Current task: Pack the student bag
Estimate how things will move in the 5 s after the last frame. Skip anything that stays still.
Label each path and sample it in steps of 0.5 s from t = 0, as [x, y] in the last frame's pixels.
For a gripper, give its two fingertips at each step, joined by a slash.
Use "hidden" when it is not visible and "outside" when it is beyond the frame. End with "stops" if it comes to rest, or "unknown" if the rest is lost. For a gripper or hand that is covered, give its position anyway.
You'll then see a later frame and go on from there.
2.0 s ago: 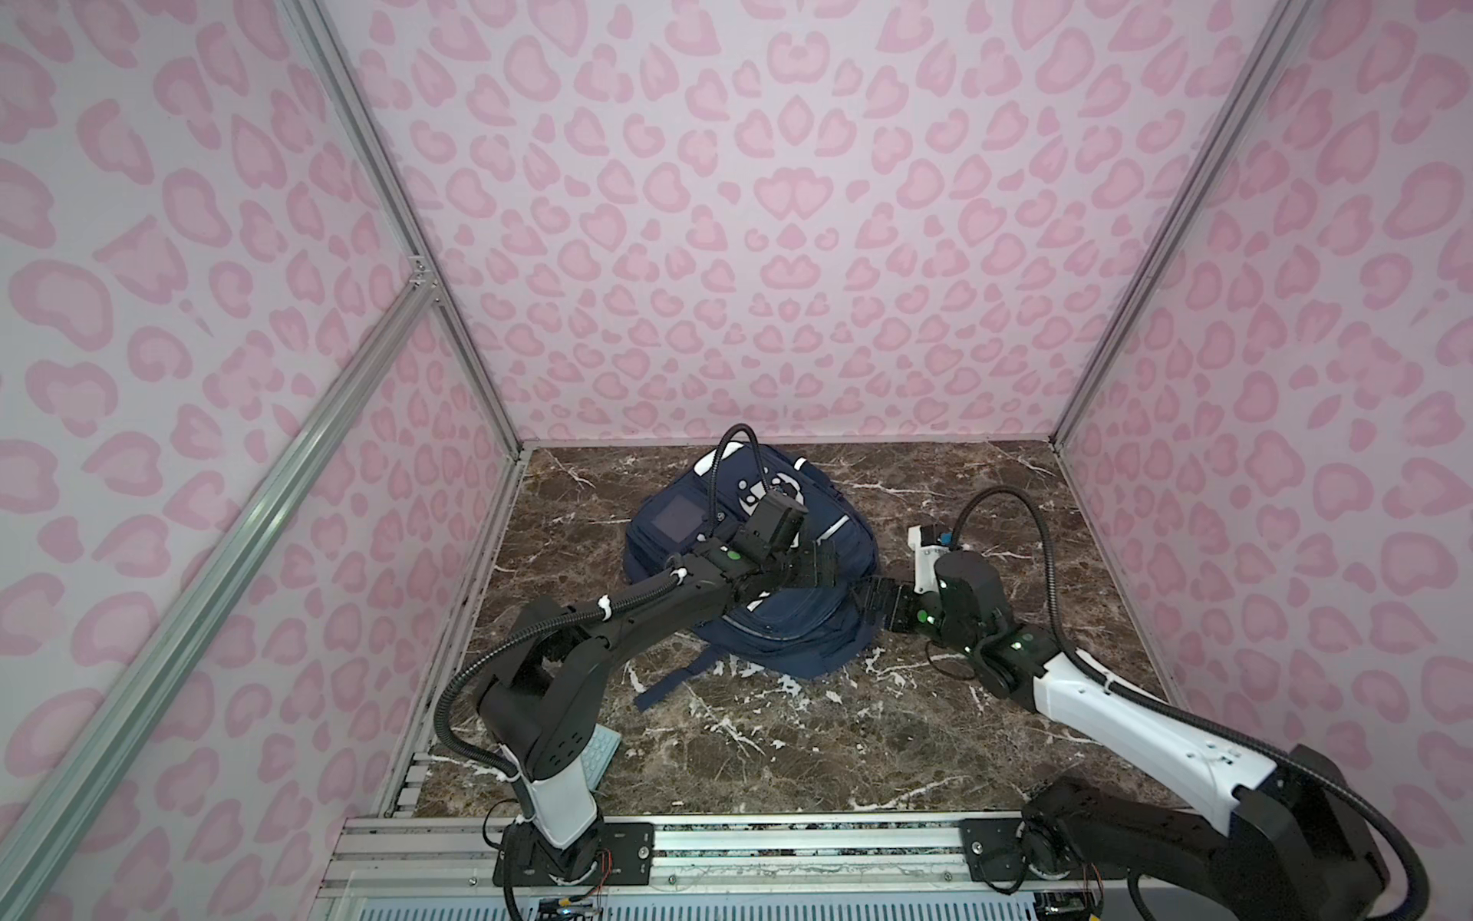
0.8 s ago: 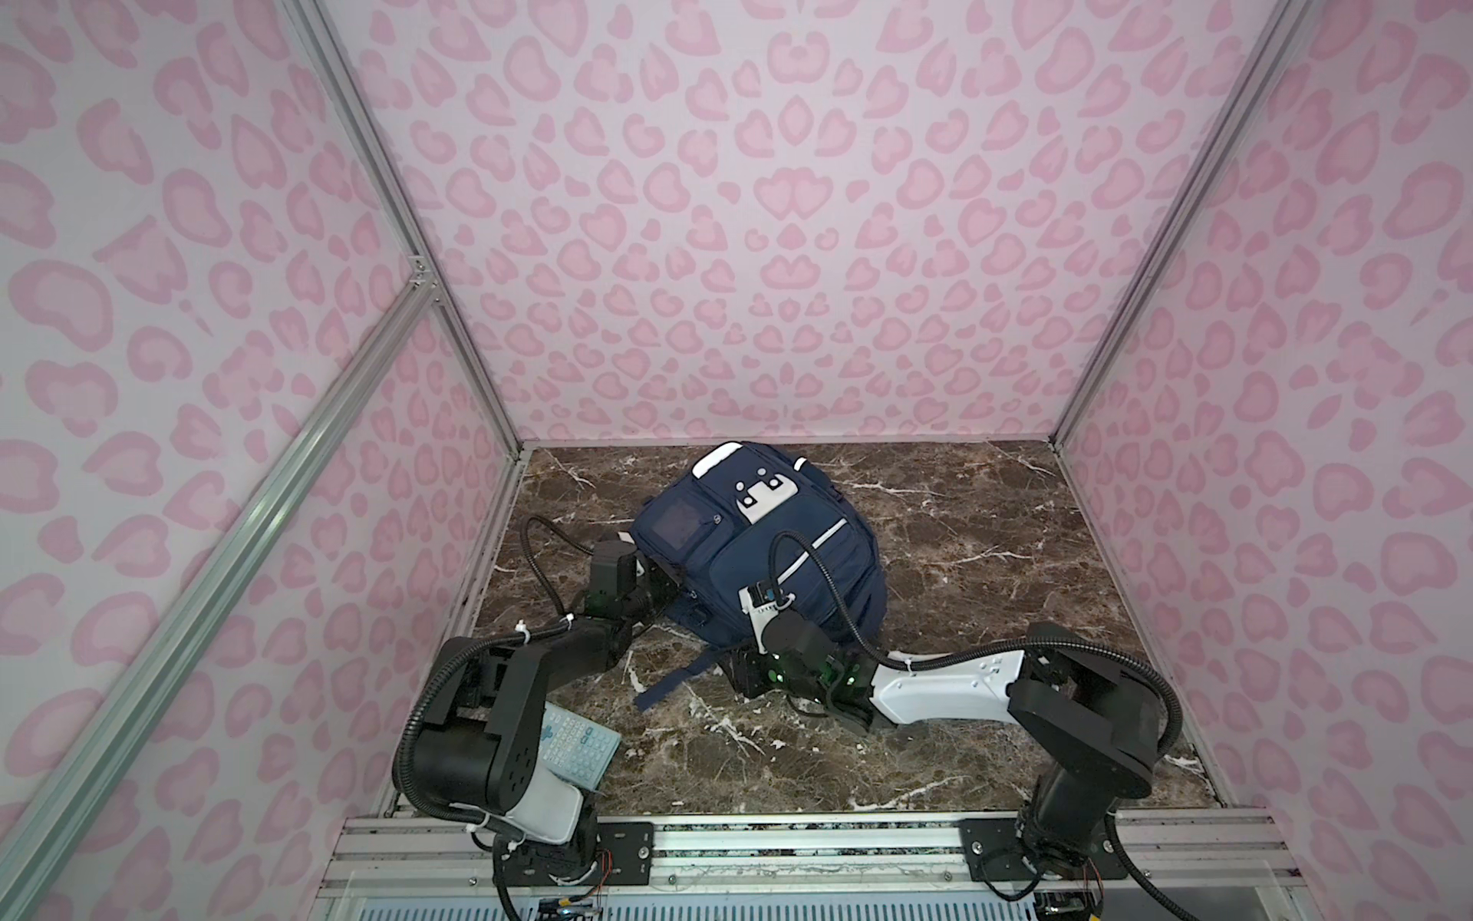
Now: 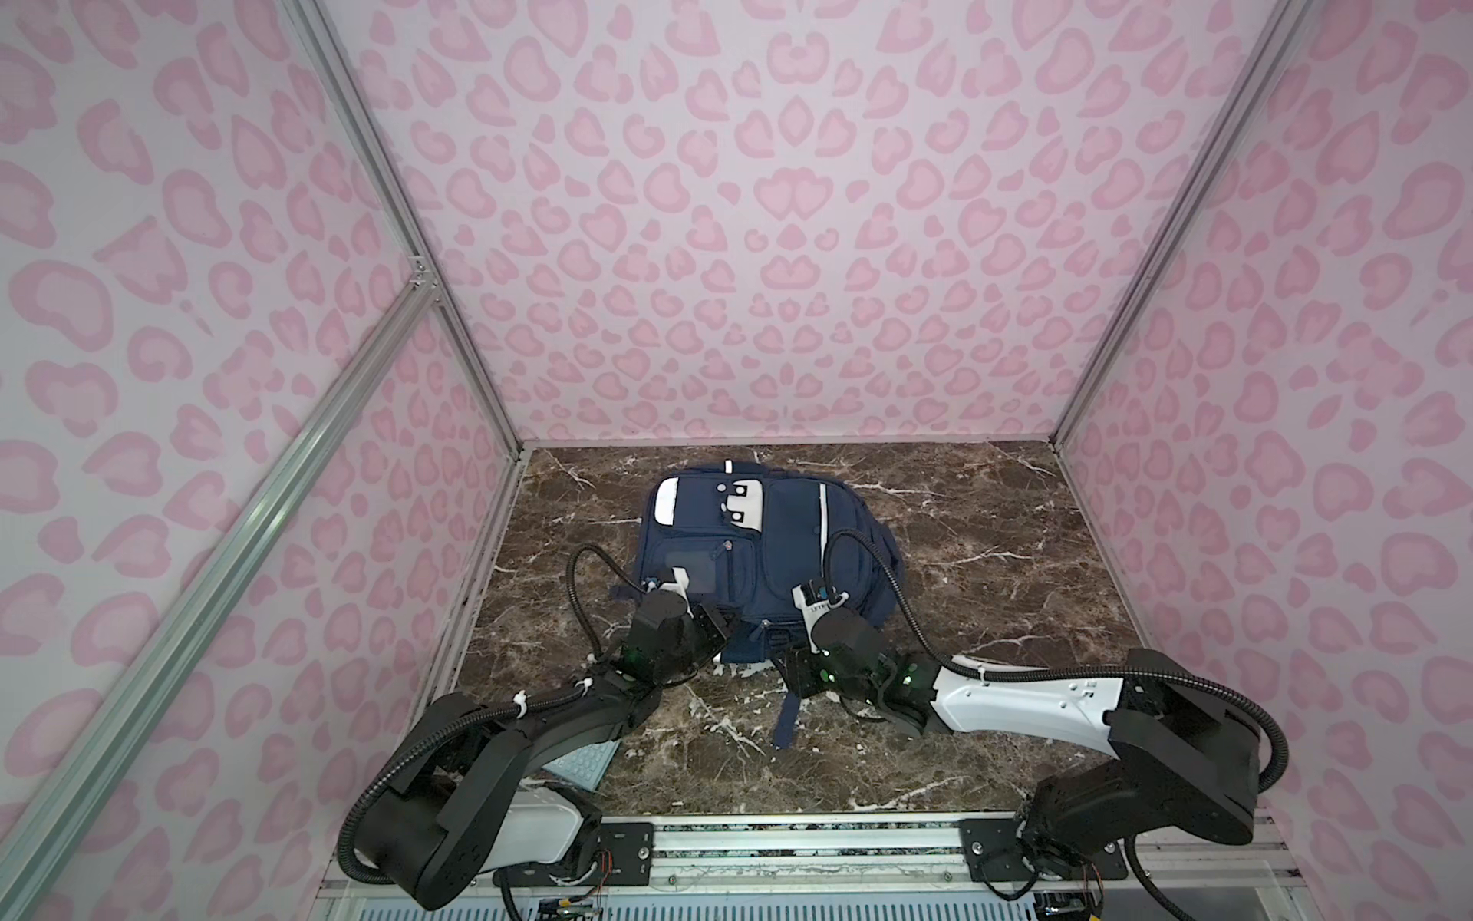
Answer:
navy blue backpack: [762, 560] [764, 564] [764, 564] [765, 565] [768, 566] [771, 568] [772, 572] [769, 581] [781, 590] stops
robot's left gripper: [741, 616]/[742, 615] [742, 619]/[743, 618] [742, 620]/[743, 619] [732, 616]/[733, 615] [698, 572]/[705, 566] [719, 652]/[747, 634] [757, 645]/[757, 645] [735, 648]/[737, 647] [676, 596]/[684, 592] [700, 635]/[733, 620] [729, 681]/[751, 671]
robot's right gripper: [769, 653]/[793, 646] [741, 630]/[760, 627] [779, 627]/[780, 627] [857, 614]/[858, 614] [841, 632]/[842, 632] [779, 670]/[781, 669] [777, 677]/[777, 676] [876, 625]/[877, 625] [839, 682]/[840, 681] [766, 700]/[767, 700] [763, 702]/[764, 702]

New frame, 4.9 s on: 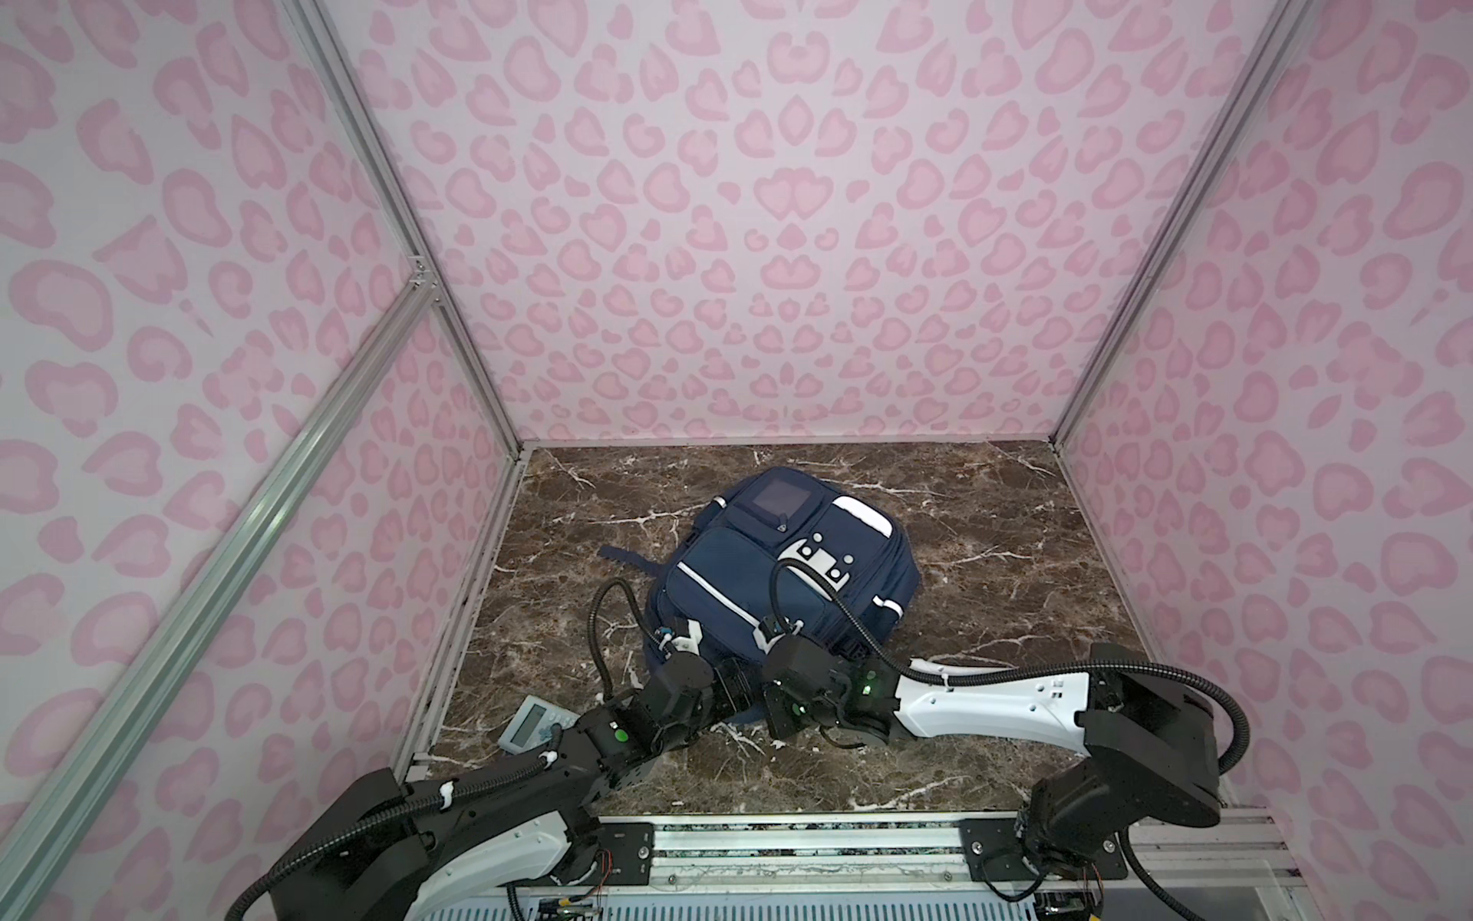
robot's left gripper: [726, 685]/[758, 669] [730, 671]/[731, 670] [732, 669]/[733, 668] [689, 662]/[728, 651] [701, 647]/[730, 638] [702, 600]/[719, 594] [685, 579]/[716, 570] [714, 648]/[759, 639] [716, 654]/[745, 647] [742, 632]/[760, 629] [748, 631]/[750, 630]
robot's right gripper: [763, 702]/[763, 702] [820, 666]/[821, 666] [855, 632]/[856, 632] [837, 634]/[885, 611] [790, 572]/[818, 559] [801, 621]/[813, 614] [802, 625]/[833, 594] [795, 631]/[809, 592] [776, 616]/[776, 615] stops

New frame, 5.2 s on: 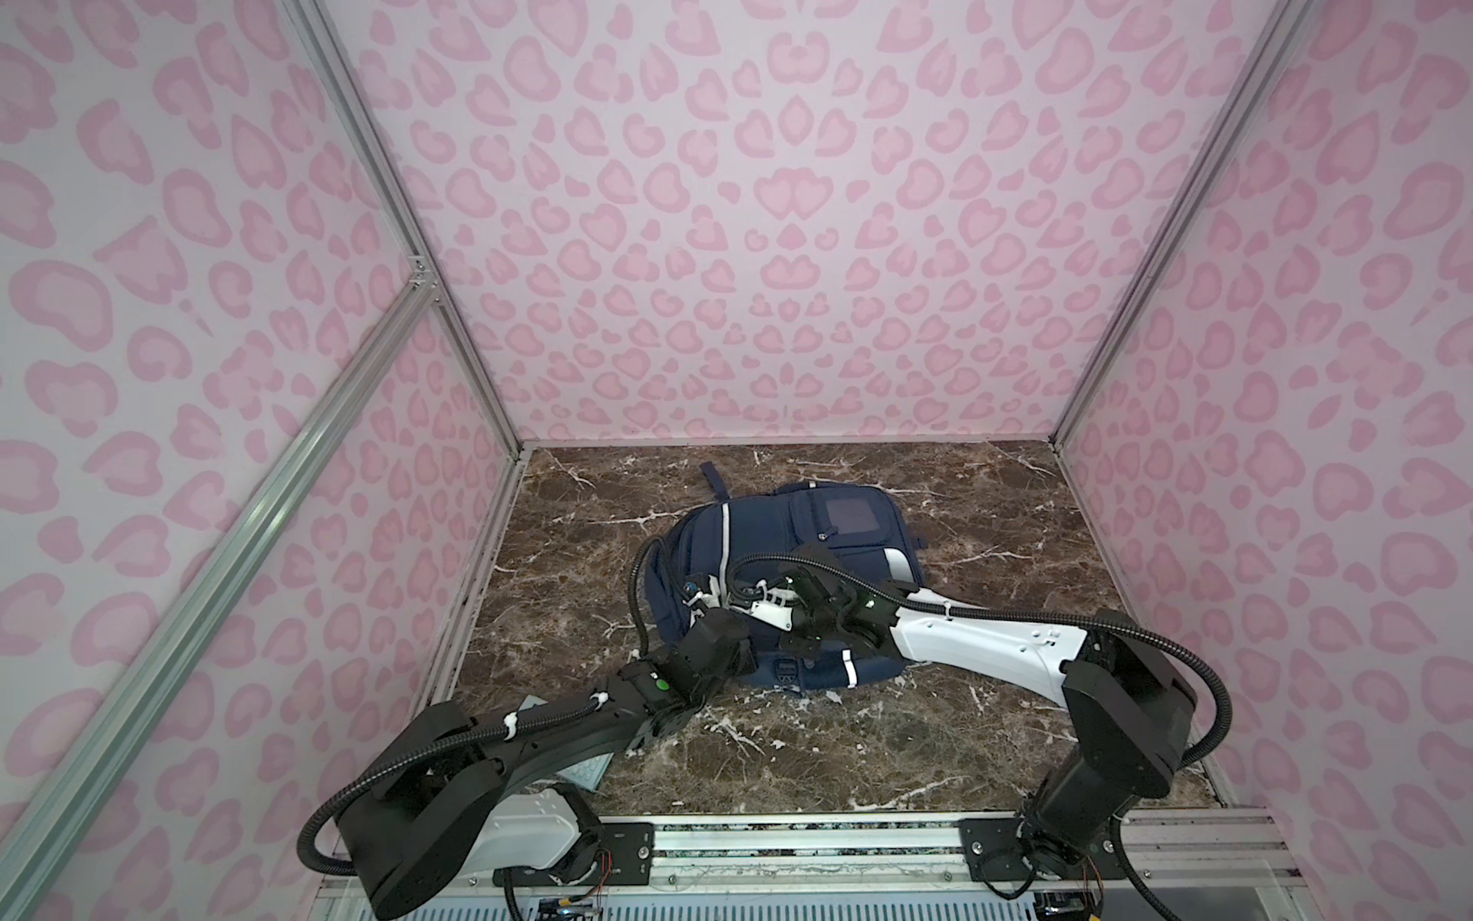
robot's left gripper: [738, 629]/[740, 629] [695, 602]/[697, 602] [738, 629]/[740, 628] [779, 670]/[780, 670] [779, 666]/[781, 666] [755, 654]/[757, 654] [685, 598]/[687, 597] [705, 629]/[707, 629] [809, 684]/[811, 684] [821, 676]/[822, 676] [807, 655]/[808, 655]
robot's right gripper: [765, 620]/[765, 620] [766, 617]/[766, 616] [790, 670]/[829, 633] [838, 634]/[881, 609] [785, 667]/[808, 624] [796, 644]/[797, 641] [804, 643]/[805, 641] [839, 599]/[841, 598] [862, 603]/[910, 571] [814, 687]/[847, 641] [819, 653]/[819, 652]

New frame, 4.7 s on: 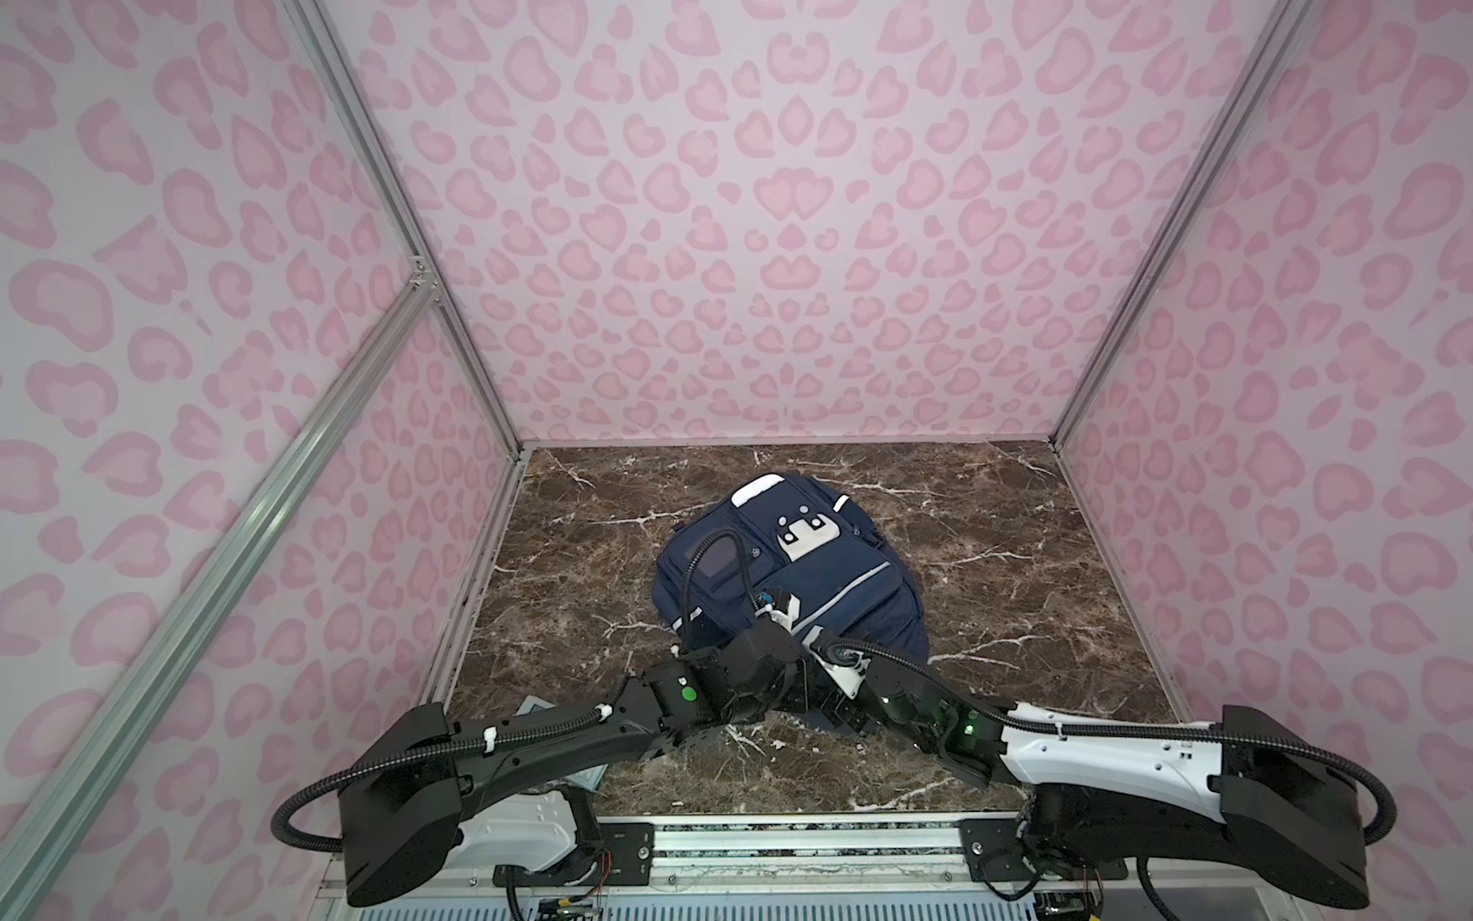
robot's left gripper: [818, 671]/[820, 671] [773, 644]/[773, 644] [779, 656]/[779, 656] [770, 650]/[770, 650] [769, 654]/[769, 654] [780, 667]/[795, 669] [795, 670]/[823, 673] [795, 672]/[797, 672] stops
robot's right gripper: [801, 676]/[828, 640] [830, 655]/[832, 653] [818, 678]/[833, 652] [839, 666]/[860, 630] [841, 666]/[859, 631] [823, 647]/[823, 645] [820, 657]/[821, 655] stops

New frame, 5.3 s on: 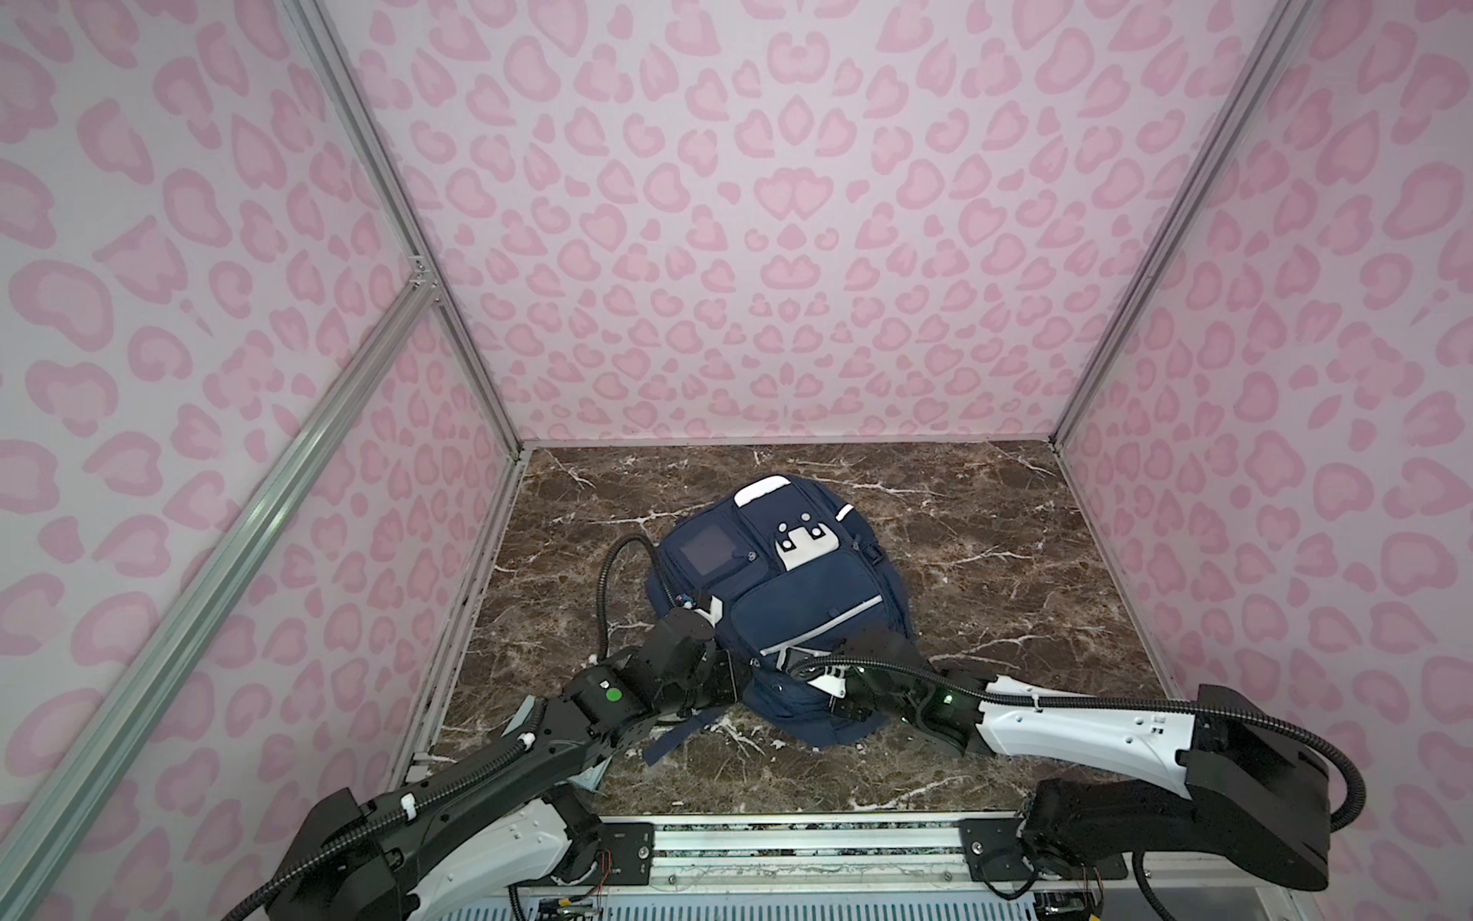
light blue-grey calculator: [559, 741] [559, 741] [559, 741] [559, 741] [555, 739] [545, 725] [537, 710] [540, 708] [541, 711] [532, 708] [530, 707]
robot's left gripper: [747, 673]/[752, 672] [745, 671]/[761, 673] [703, 646]/[719, 645] [601, 625]/[650, 597] [576, 616]/[613, 577] [575, 585]/[611, 547] [582, 584]/[618, 546] [593, 591]/[631, 556] [578, 561]/[616, 524] stops
robot's right gripper: [809, 663]/[809, 662] [810, 661]/[811, 660] [810, 661]/[811, 658] [691, 723]/[724, 661] [594, 808]/[614, 736] [564, 789]/[588, 723] [553, 742]/[570, 704] [609, 752]/[632, 698] [568, 757]/[591, 696] [540, 759]/[563, 696] [523, 733]/[543, 684]

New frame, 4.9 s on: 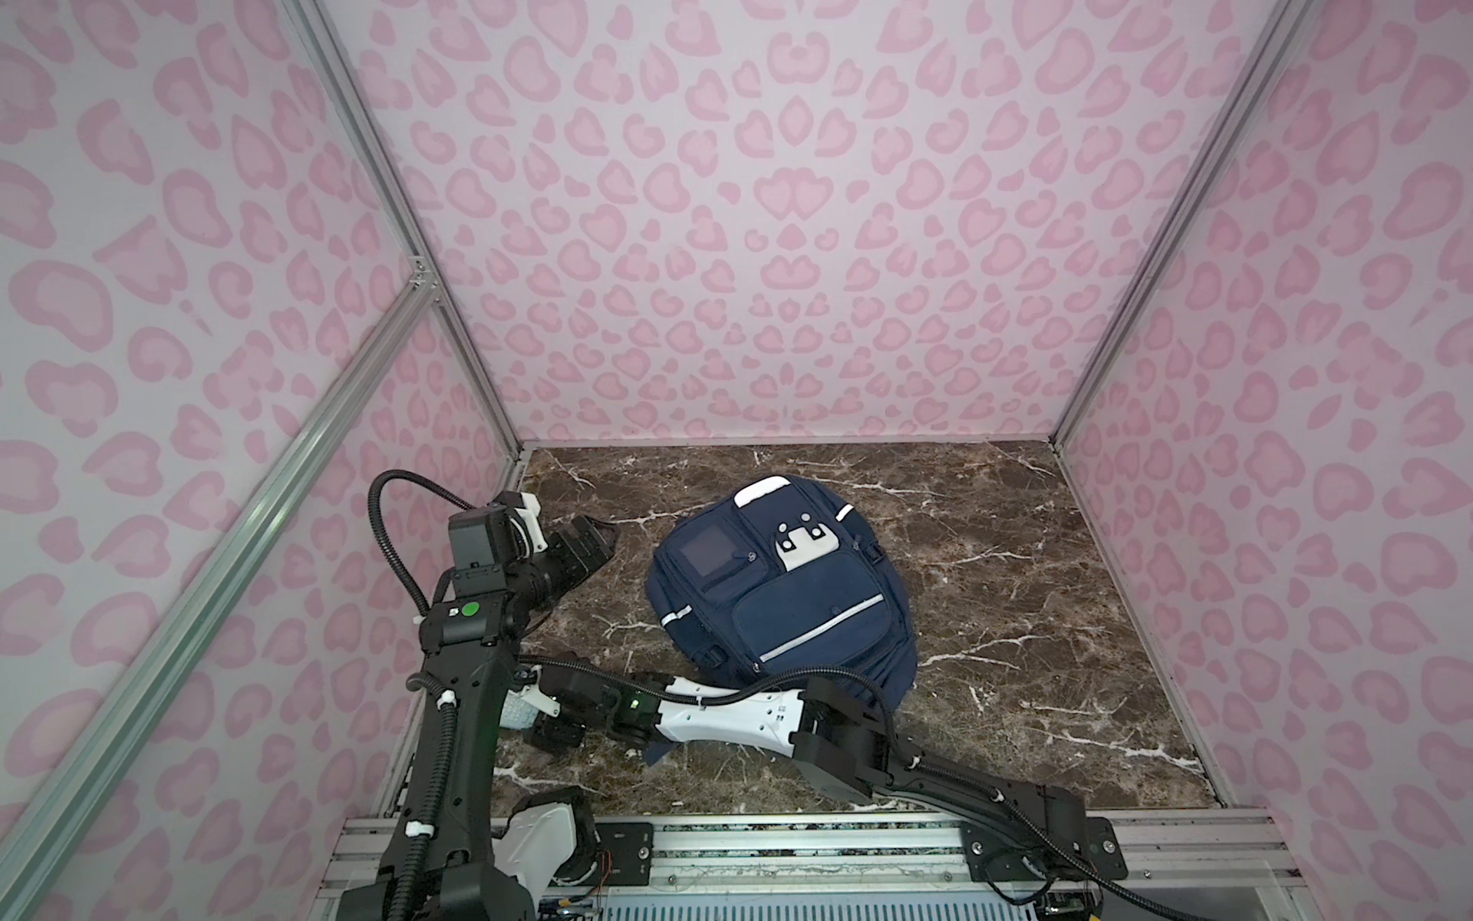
light blue-grey calculator: [529, 707] [532, 707] [592, 695] [659, 692] [660, 690] [662, 690] [669, 695] [670, 698] [691, 694] [781, 660] [868, 629]
robot's left gripper: [577, 563]/[616, 529] [576, 564]/[616, 531] [569, 576]/[613, 542] [587, 591]/[630, 558] [591, 591]/[633, 559] [592, 590]/[633, 559] [592, 592]/[634, 560] [593, 591]/[634, 560] [592, 589]/[633, 558] [630, 582]/[680, 566] [790, 605]/[833, 636]
robot's right gripper: [523, 733]/[546, 681] [535, 731]/[549, 685] [623, 723]/[636, 681] [677, 730]/[701, 671] [648, 696]/[673, 641] [636, 699]/[661, 644] [657, 717]/[679, 662] [663, 720]/[681, 675] [660, 706]/[683, 660] [765, 653]/[803, 621] [885, 618]/[930, 611]

